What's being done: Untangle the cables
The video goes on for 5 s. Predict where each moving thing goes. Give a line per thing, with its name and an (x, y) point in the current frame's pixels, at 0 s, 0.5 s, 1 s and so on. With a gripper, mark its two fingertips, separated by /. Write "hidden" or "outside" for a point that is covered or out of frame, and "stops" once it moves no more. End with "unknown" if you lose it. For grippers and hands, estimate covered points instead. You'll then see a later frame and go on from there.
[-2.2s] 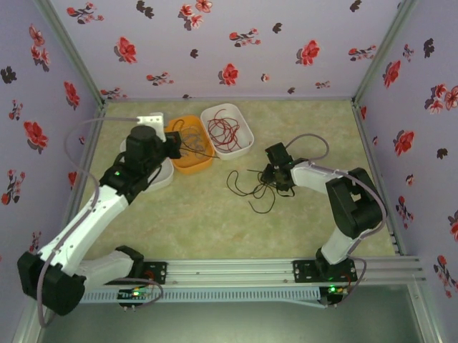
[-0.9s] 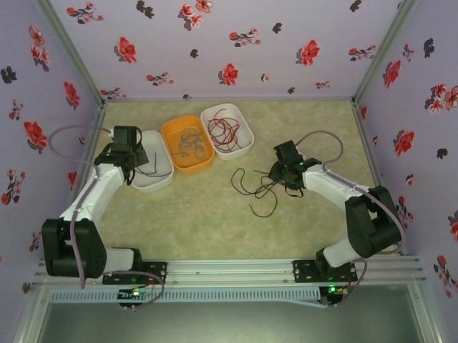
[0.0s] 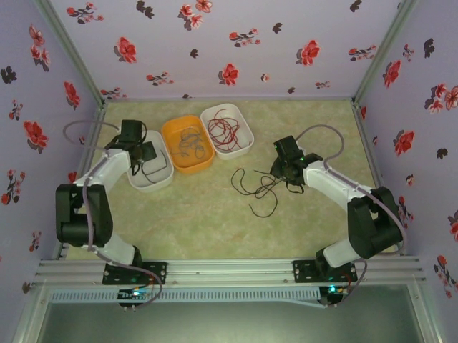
black cable: (250, 184) (250, 184) (250, 184) (250, 184) (248, 182) (241, 176) (229, 166) (228, 164) (228, 161) (221, 163) (210, 166)
robot's left gripper: (130, 158)/(147, 152) (123, 145)/(149, 135) (207, 159)/(228, 161) (224, 173)/(238, 175) (234, 173)/(234, 173) (224, 160)/(224, 160) (209, 155)/(209, 155) (211, 152)/(211, 152) (213, 143)/(213, 143) (213, 154)/(213, 154) (196, 153)/(196, 153)
robot's right gripper: (278, 170)/(289, 175) (278, 171)/(288, 175) (274, 174)/(287, 179) (264, 179)/(285, 187) (265, 183)/(285, 190) (267, 183)/(286, 189) (269, 185)/(288, 191) (269, 175)/(285, 178) (248, 174)/(265, 169) (252, 168)/(258, 166) (256, 160)/(264, 158)

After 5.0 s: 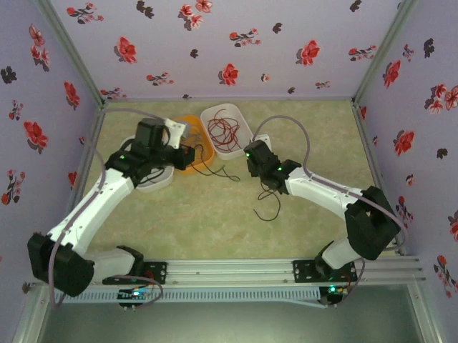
black cable: (210, 166) (170, 148) (142, 144) (136, 146) (146, 155) (152, 162) (153, 162) (150, 159) stops
robot's left gripper: (195, 152)/(195, 152) (148, 141)/(148, 141) (122, 139)/(122, 139) (113, 137)/(113, 137) (132, 149)/(132, 149) (143, 159)/(143, 159) (139, 160)/(150, 160) (127, 150)/(149, 148) (163, 142)/(185, 142) (243, 174)/(255, 182) (255, 183)/(265, 192)
robot's right gripper: (256, 160)/(265, 158) (260, 160)/(283, 158) (264, 160)/(291, 159) (264, 160)/(292, 159) (265, 160)/(292, 160) (267, 162)/(294, 162) (272, 165)/(297, 167) (276, 170)/(299, 172) (283, 181)/(300, 184) (284, 182)/(296, 187) (279, 185)/(290, 190)

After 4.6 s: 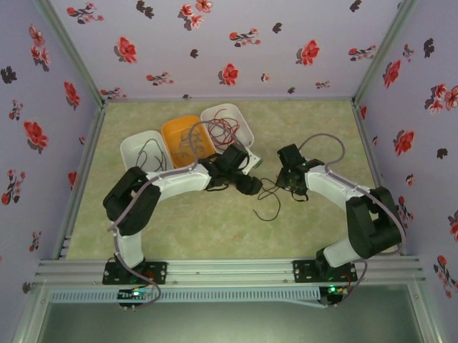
black cable: (269, 199) (270, 198) (271, 200) (272, 201) (272, 201) (266, 190) (252, 170) (227, 140) (177, 121) (136, 135) (136, 146)
robot's left gripper: (247, 177)/(259, 185) (257, 184)/(267, 193) (256, 188)/(266, 197) (258, 187)/(266, 197) (260, 192)/(266, 200) (259, 186)/(259, 186) (253, 167)/(253, 167) (235, 135)/(235, 135) (175, 118)/(175, 118) (130, 126)/(130, 126) (135, 135)/(135, 135)
robot's right gripper: (283, 182)/(295, 187) (279, 185)/(290, 190) (280, 186)/(289, 190) (281, 186)/(289, 190) (281, 187)/(289, 190) (284, 189)/(289, 191) (285, 189)/(286, 189) (272, 183)/(284, 189) (279, 176)/(300, 184) (282, 173)/(307, 182) (283, 173)/(307, 181)

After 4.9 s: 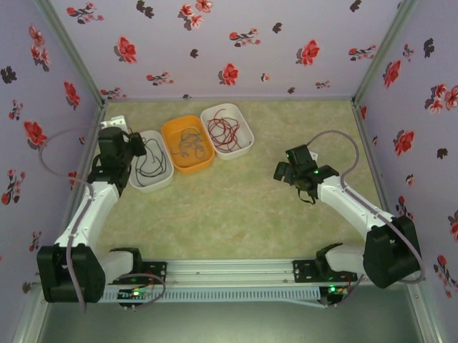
black cable: (135, 145) (142, 152) (146, 156) (146, 158) (146, 159) (147, 159) (149, 161) stops
robot's left gripper: (134, 135)/(134, 135) (141, 132)/(141, 132) (149, 149)/(150, 149) (151, 159)/(164, 153) (149, 159)/(170, 147) (137, 153)/(159, 140) (133, 158)/(154, 145) (145, 157)/(165, 145) (147, 158)/(166, 145) (142, 160)/(162, 148) (122, 146)/(146, 134)
robot's right gripper: (283, 173)/(307, 181) (282, 173)/(306, 181) (281, 172)/(305, 181) (281, 173)/(305, 182) (281, 174)/(305, 182) (281, 173)/(305, 182) (279, 174)/(303, 183) (278, 174)/(302, 182) (278, 173)/(302, 181) (278, 172)/(302, 181) (292, 164)/(317, 172)

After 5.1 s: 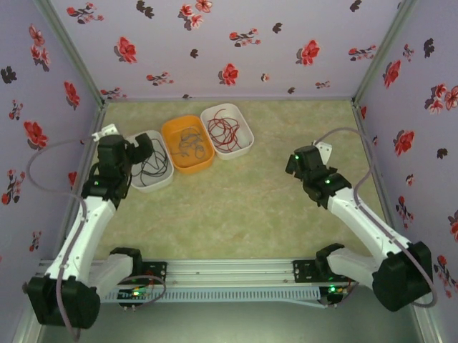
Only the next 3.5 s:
robot's left gripper: (117, 150)/(142, 138) (116, 161)/(142, 155) (114, 164)/(140, 159) (127, 163)/(151, 163) (127, 157)/(151, 155) stops
robot's right gripper: (297, 161)/(323, 170) (313, 166)/(340, 174) (316, 160)/(343, 167) (314, 158)/(340, 164) (316, 159)/(342, 165) (311, 156)/(337, 160) (313, 159)/(337, 165) (306, 155)/(330, 159)

